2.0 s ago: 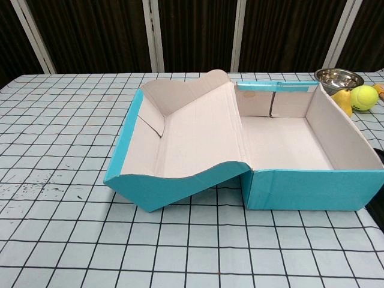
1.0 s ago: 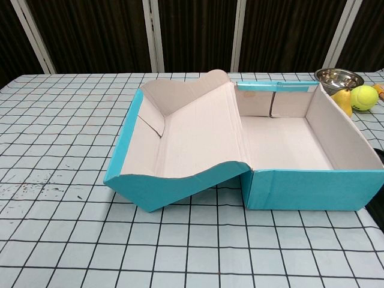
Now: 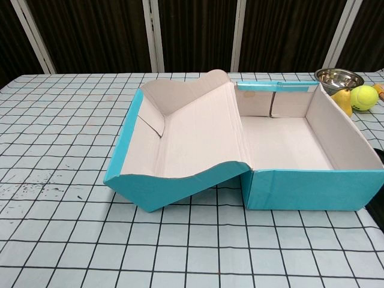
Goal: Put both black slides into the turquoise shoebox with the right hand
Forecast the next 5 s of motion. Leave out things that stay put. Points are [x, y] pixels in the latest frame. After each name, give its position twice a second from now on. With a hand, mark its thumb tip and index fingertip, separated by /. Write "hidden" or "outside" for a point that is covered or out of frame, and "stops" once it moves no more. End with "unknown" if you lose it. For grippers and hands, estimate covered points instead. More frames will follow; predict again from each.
black slide sandal: [383, 189] [383, 189] [383, 189] [383, 181] [383, 150] hidden [366, 63] [311, 82] [292, 87] [292, 88] [287, 81]
right robot hand: outside [383, 165]/[378, 144] [383, 165]/[376, 146] [383, 162]/[376, 144] outside outside [364, 31]/[360, 9] [303, 52]/[304, 32] [288, 61]/[293, 43] [290, 63]/[295, 46] [288, 57]/[295, 40]

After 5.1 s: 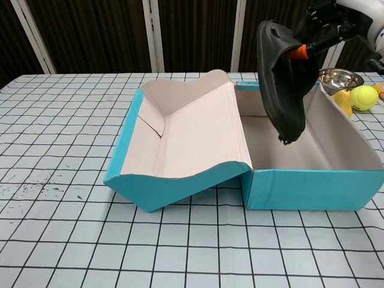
turquoise shoebox: [243, 144] [243, 144] [243, 144] [243, 144] [243, 145] [242, 148] [242, 149] [239, 150] [236, 154] [233, 158] [233, 157]
black slide sandal: [286, 79] [292, 91] [291, 105] [287, 116] [282, 124] [274, 123] [267, 129] [260, 136] [257, 143] [255, 150] [255, 150]
right robot hand: [287, 55]/[295, 38] [296, 68]/[302, 49] [293, 83]/[300, 64] [287, 96]/[295, 76] [281, 104]/[288, 84] [273, 103]/[280, 84] [268, 110]/[274, 91] [261, 120]/[267, 101] [258, 129]/[264, 110] [255, 136]/[259, 117] [257, 137]/[261, 119]

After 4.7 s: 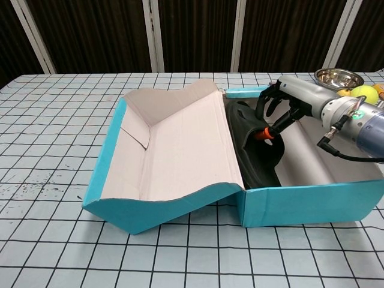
right robot hand: [255, 136]/[259, 117] [258, 138]/[263, 120] [260, 140]/[264, 123] [259, 141]/[262, 123] [259, 141]/[260, 123] [266, 145]/[266, 126] [270, 147]/[269, 127] [274, 142]/[267, 108] [288, 131]/[274, 77] outside outside

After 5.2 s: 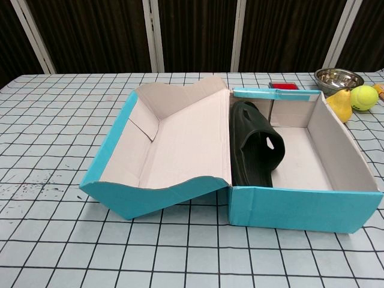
black slide sandal: hidden hidden hidden hidden hidden hidden hidden hidden [360, 45] [355, 61] [331, 79]
right robot hand: outside outside outside outside outside outside outside outside [375, 39]/[378, 12] outside [357, 61]/[354, 54]

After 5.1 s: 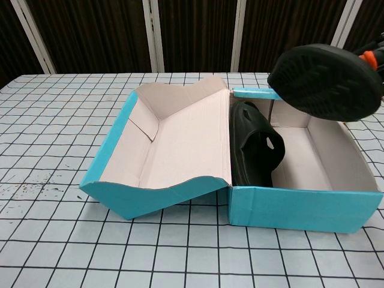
turquoise shoebox: [232, 156] [233, 155] [233, 153] [233, 154] [233, 154] [233, 154] [235, 154] [233, 157] [238, 156] [244, 155] [248, 154]
black slide sandal: [255, 151] [256, 149] [256, 148] [255, 149] [255, 149] [256, 149] [257, 148] [253, 152] [259, 150] [265, 149] [268, 148]
black slide sandal: [325, 82] [311, 88] [309, 96] [311, 101] [312, 114] [313, 125] [310, 138] [301, 146] [304, 148] [308, 148] [309, 147]
right robot hand: [357, 61]/[354, 54] [335, 74]/[339, 75] [332, 86]/[336, 80] [332, 90]/[336, 81] [324, 107]/[333, 93] [317, 128]/[330, 102] [315, 146]/[326, 108] [310, 160]/[318, 116] [317, 167]/[321, 123] [322, 170]/[323, 126] [322, 174]/[323, 129]

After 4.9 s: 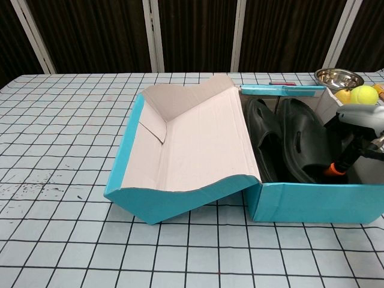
turquoise shoebox: [248, 154] [246, 154] [242, 155] [234, 155] [235, 156] stops
black slide sandal: [269, 148] [265, 148] [263, 151] [254, 151] [255, 151] [260, 150] stops
black slide sandal: [311, 147] [304, 149] [302, 151] [298, 150] [302, 150] [307, 150] stops
right robot hand: [324, 173]/[324, 127] [316, 179]/[317, 134] [314, 182]/[315, 136] [316, 185]/[307, 124] [325, 182]/[310, 118] [331, 172]/[307, 115] [326, 124]/[310, 88] [301, 99]/[297, 93] [290, 114]/[288, 110] [288, 115]/[285, 110] [295, 88]/[289, 88]

